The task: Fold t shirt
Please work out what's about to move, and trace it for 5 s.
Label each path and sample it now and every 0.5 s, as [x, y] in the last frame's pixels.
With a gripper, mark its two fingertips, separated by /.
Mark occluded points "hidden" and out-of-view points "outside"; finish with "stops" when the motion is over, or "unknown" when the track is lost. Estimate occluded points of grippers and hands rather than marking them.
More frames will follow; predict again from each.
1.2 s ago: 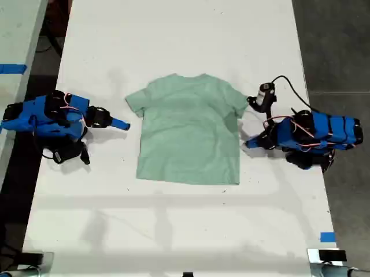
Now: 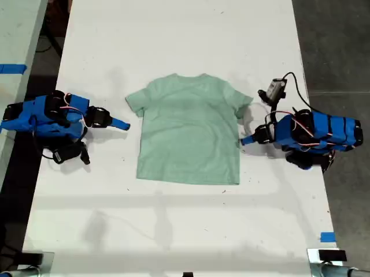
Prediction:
robot's right gripper: [246, 142]/[245, 142] [261, 100]/[250, 97] [256, 100]/[252, 99] [248, 82]/[247, 81] [201, 107]/[197, 107] [233, 87]/[229, 86] [246, 130]/[245, 130] [245, 139]/[245, 140] stops

